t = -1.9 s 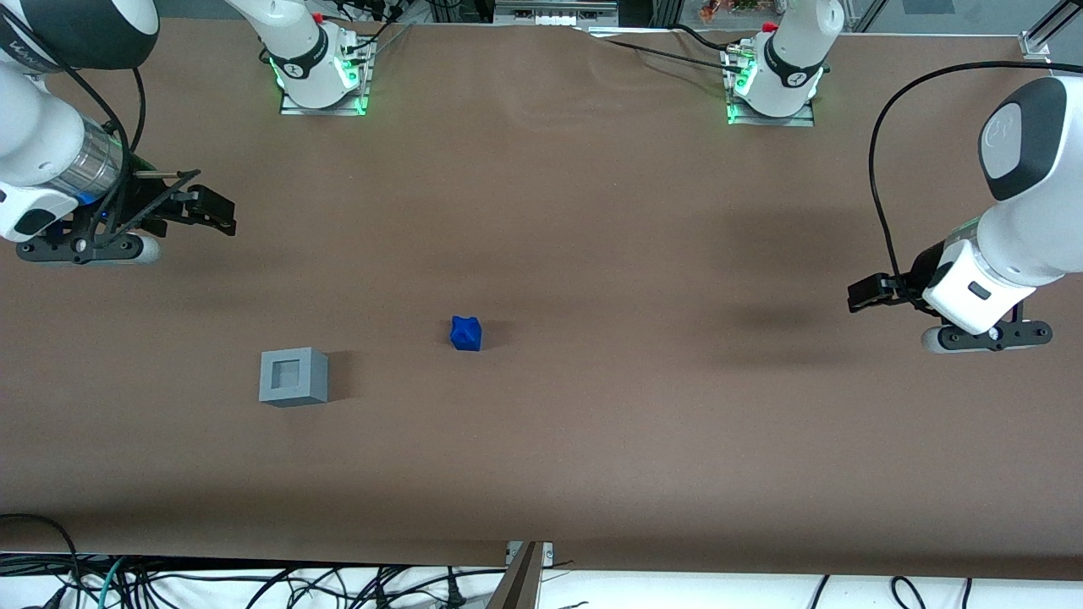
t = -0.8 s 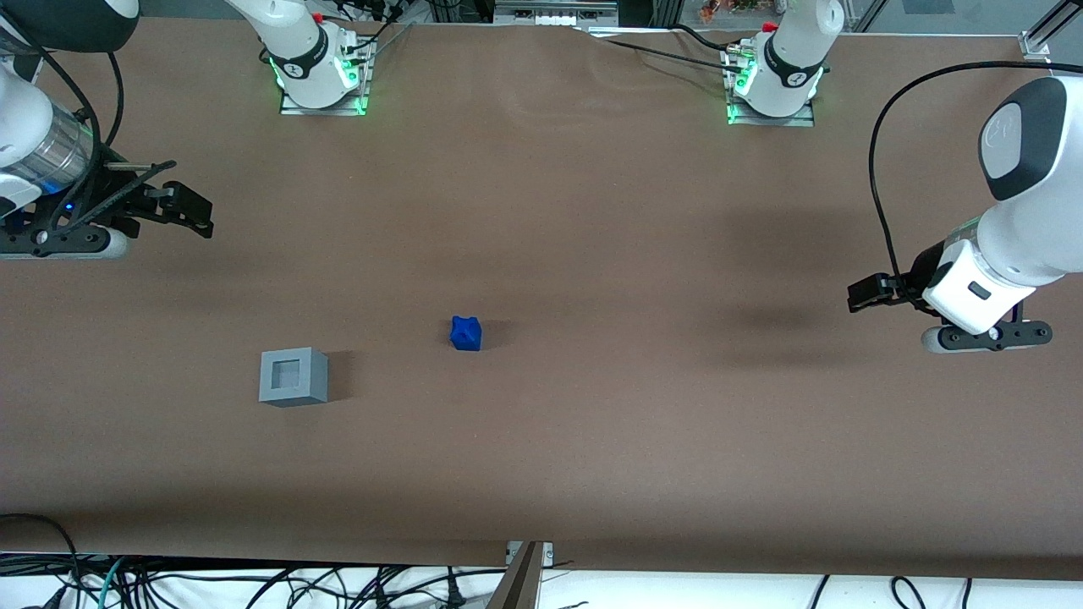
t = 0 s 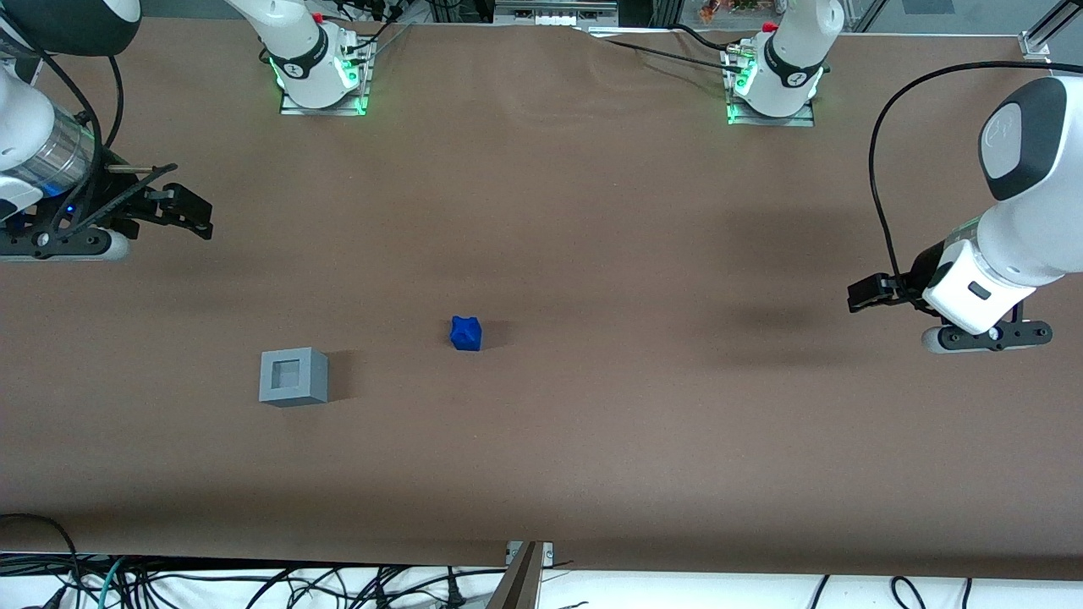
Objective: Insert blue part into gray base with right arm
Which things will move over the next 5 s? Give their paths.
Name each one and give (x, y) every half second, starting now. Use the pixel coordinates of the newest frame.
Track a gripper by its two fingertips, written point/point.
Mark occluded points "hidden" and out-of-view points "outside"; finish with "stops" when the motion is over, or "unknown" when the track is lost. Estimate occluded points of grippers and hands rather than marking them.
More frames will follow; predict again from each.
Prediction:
gripper: (140, 234)/(206, 233) (140, 234)/(207, 234) (140, 234)/(206, 234) (139, 234)/(206, 234) (139, 234)/(206, 234) (139, 235)/(206, 234) (143, 235)/(209, 235) (175, 246)/(238, 242) (326, 288)/(381, 289) (421, 320)/(466, 330) (434, 329)/(476, 342)

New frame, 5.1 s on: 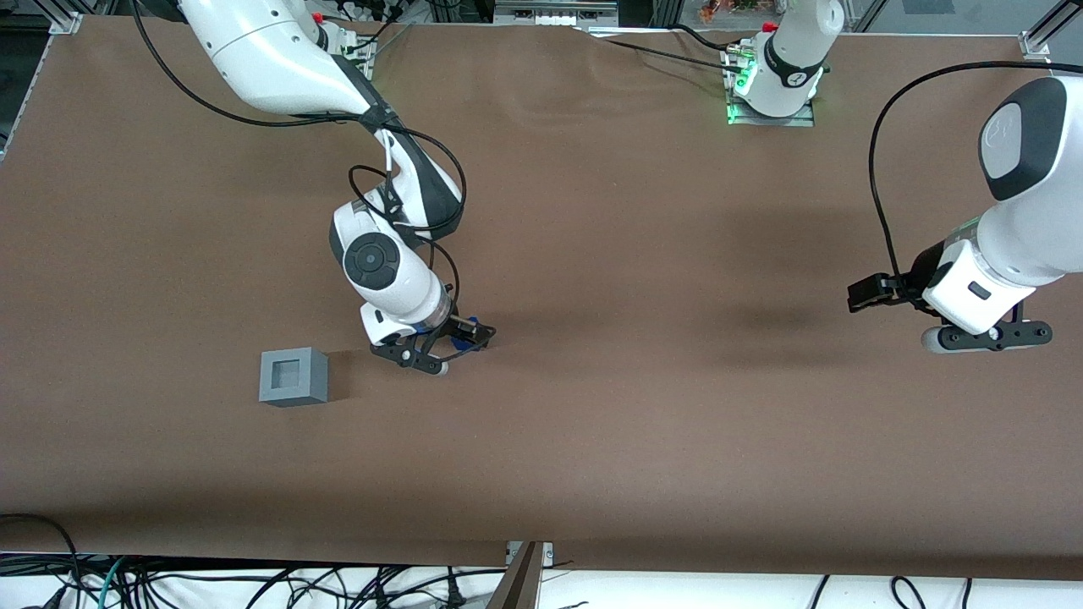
blue part: (465, 333) (465, 333) (431, 336) (397, 340) (350, 345) (280, 353) (266, 358) (271, 362) stops
gripper: (437, 329)/(479, 342) (445, 331)/(485, 343) (451, 336)/(476, 342) (429, 338)/(455, 342) (318, 351)/(348, 349) (247, 363)/(276, 359) (253, 372)/(281, 368) (251, 374)/(279, 371) (255, 376)/(283, 374) (258, 377)/(286, 375) (264, 380)/(291, 379)

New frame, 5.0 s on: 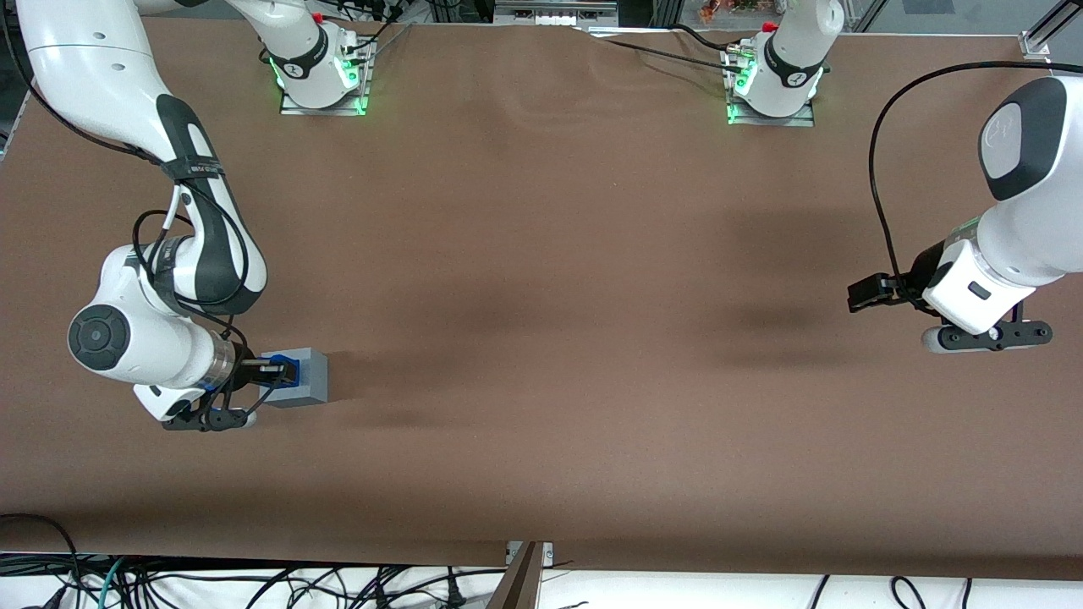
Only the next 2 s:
gripper: (264, 380)/(291, 379) (254, 380)/(299, 378) (226, 364)/(278, 362) (165, 272)/(228, 267) (173, 236)/(235, 232)

